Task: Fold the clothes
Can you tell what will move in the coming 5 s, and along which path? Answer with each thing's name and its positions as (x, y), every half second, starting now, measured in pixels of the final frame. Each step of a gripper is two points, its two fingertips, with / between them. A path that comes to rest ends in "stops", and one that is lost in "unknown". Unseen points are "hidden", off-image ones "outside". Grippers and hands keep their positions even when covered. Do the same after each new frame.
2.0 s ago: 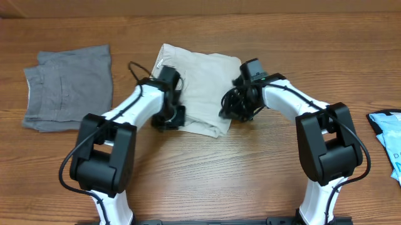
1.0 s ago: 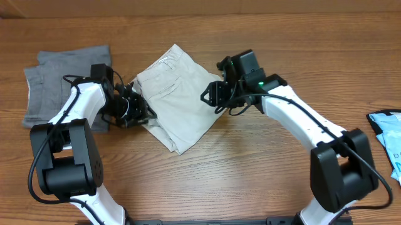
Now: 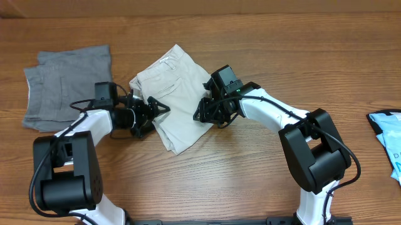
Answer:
folded beige shorts: (175, 97) (180, 95) (175, 88) (171, 81) (121, 67) (67, 52) (65, 60) (67, 69) (69, 78) (69, 80) (68, 82)
robot's left gripper: (157, 126)/(170, 110) (174, 113)/(174, 113) (177, 110)/(177, 110) (166, 74)/(166, 74) (92, 60)/(93, 60) (58, 46)/(59, 45) (48, 43)/(49, 43) (66, 78)/(74, 71) (100, 116)/(109, 94) (67, 76)/(67, 76) (87, 120)/(87, 120)
robot's right gripper: (194, 119)/(202, 120) (196, 119)/(202, 120) (216, 119)/(220, 120) (224, 111)/(228, 112) (225, 112)/(229, 113) (227, 117)/(231, 118) (228, 120)/(232, 121) stops

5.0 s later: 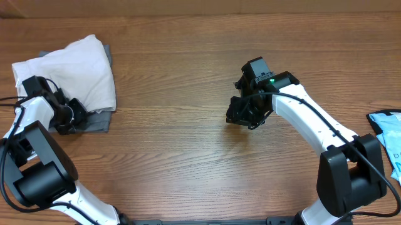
folded beige shorts: (68, 82) (68, 82) (68, 82) (68, 82) (68, 82) (60, 92) stops
folded grey shorts: (70, 89) (70, 89) (70, 89) (70, 89) (70, 89) (61, 99) stops
robot's left gripper: (87, 120)/(87, 120) (48, 87)/(48, 87) (54, 128)/(54, 128) (41, 112)/(41, 112) (42, 102)/(42, 102) (34, 119)/(35, 118) (69, 70)/(83, 65) (140, 108)/(175, 124) (144, 106)/(179, 122) (148, 105)/(181, 120) (150, 105)/(183, 120)
robot's right gripper: (227, 121)/(234, 123) (228, 122)/(234, 123) (230, 126)/(236, 128) (230, 127)/(236, 128) (229, 126)/(236, 127) (229, 125)/(235, 126) (236, 92)/(244, 91) (274, 92)/(313, 81) (275, 110)/(313, 101) (297, 85)/(339, 80) (280, 120)/(313, 115)

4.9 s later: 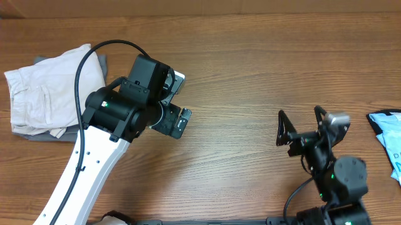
robot's left gripper: (150, 105)/(183, 120) (150, 105)/(183, 120) (150, 105)/(183, 120) (150, 105)/(183, 120) (119, 71)/(159, 81) (95, 107)/(135, 111) (101, 128)/(139, 132) (113, 131)/(147, 134) stops
robot's right gripper: (280, 113)/(314, 109) (278, 130)/(310, 125) (273, 132)/(303, 126) stops

